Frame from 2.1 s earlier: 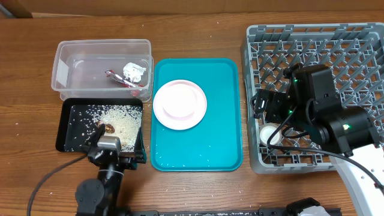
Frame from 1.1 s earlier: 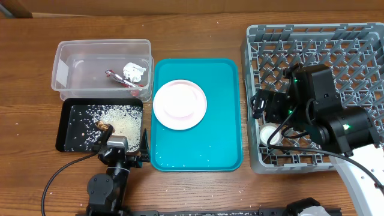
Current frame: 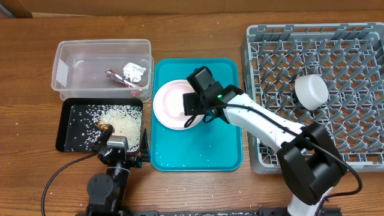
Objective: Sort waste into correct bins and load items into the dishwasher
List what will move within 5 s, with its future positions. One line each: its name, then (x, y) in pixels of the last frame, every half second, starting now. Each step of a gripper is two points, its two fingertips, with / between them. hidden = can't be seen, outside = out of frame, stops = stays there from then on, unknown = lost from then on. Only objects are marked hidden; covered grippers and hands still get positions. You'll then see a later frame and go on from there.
small pink bowl: (179, 100) (184, 100) (236, 80) (303, 53) (309, 55) (301, 62) (292, 64) (289, 63) (280, 64) (286, 65) (276, 74)
robot's right gripper: (186, 104)/(202, 103) (198, 102)/(198, 102) (244, 77)/(244, 77) (352, 64)/(352, 64) (334, 64)/(334, 65) (308, 71)/(308, 72) (293, 73)/(294, 73) (298, 68)/(298, 68) (291, 70)/(291, 70) (296, 69)/(296, 69) (273, 75)/(281, 74)

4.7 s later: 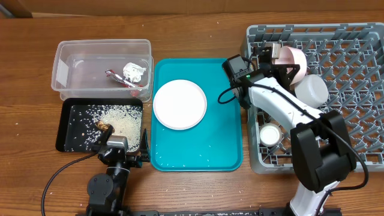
small pink bowl: (292, 65) (270, 78) (267, 82) (267, 82) (267, 82) (267, 82) (267, 82) (267, 82) (267, 82) (267, 82) hidden
pale pink plate: (180, 104) (180, 104) (180, 104) (180, 106) (195, 93) (312, 46) (371, 55) (363, 63) (342, 66) (323, 66) (313, 67)
robot's right gripper: (298, 70)/(298, 70) (264, 82)/(278, 79) (202, 97)/(218, 96) (203, 113)/(206, 113) (222, 95)/(222, 95) (346, 68)/(346, 68) outside (380, 72)/(380, 72) (342, 65)/(349, 65) (315, 46)/(340, 51) (222, 100)/(263, 88)

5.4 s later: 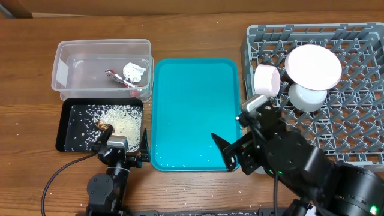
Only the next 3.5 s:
robot's right gripper: (214, 135)/(248, 112) (296, 118)/(340, 109) (284, 118)/(322, 112) (266, 129)/(298, 118) (262, 129)/(292, 118) stops

